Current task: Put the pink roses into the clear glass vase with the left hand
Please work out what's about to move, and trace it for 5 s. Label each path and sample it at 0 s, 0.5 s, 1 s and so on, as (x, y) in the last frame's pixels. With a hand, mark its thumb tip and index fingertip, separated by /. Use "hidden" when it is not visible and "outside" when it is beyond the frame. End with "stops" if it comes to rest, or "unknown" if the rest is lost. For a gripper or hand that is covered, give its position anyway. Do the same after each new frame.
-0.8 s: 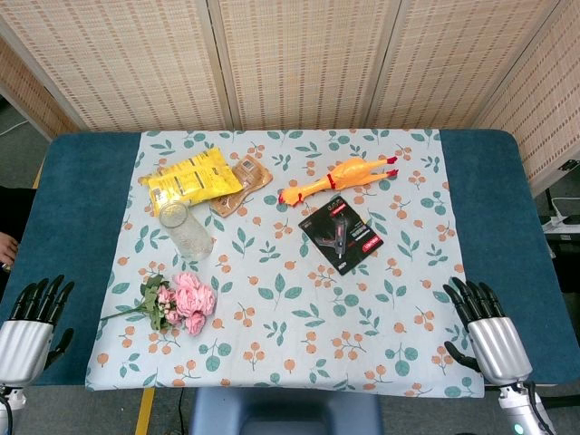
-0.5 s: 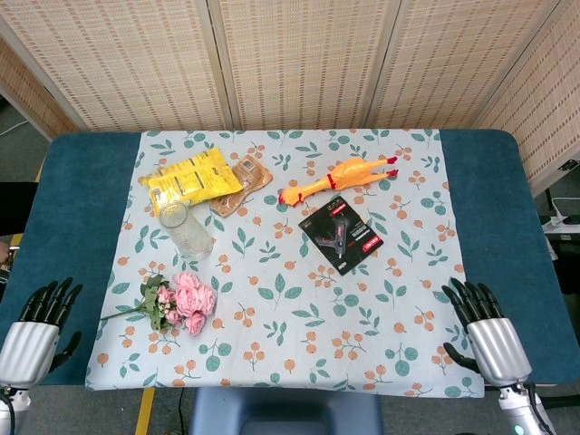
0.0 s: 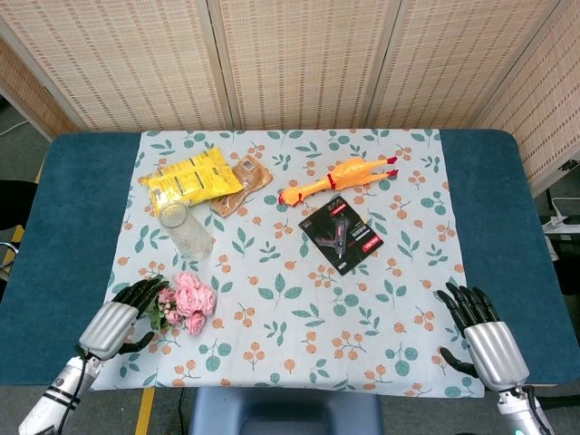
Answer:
pink rose bouquet: (175, 304) (175, 305) (176, 307) (173, 307) (148, 275) (140, 203) (167, 150) (191, 149) (195, 168) (200, 185) (192, 195)
left robot hand: (152, 334)/(168, 284) (172, 329)/(187, 281) (184, 325)/(198, 283) (182, 320)/(193, 287) (150, 297)/(151, 250) (145, 232)/(135, 171) (171, 184)/(158, 117) (192, 180)/(182, 117) (193, 194)/(187, 137) (196, 208)/(201, 148) (186, 225)/(180, 157)

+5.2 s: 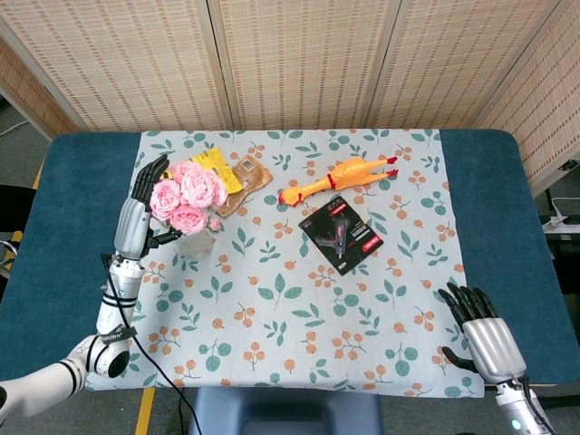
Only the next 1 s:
pink rose bouquet: (188, 199) (180, 212) (172, 218)
left robot hand: (180, 233)/(169, 161) (173, 247)/(162, 178) (153, 250)/(135, 195)

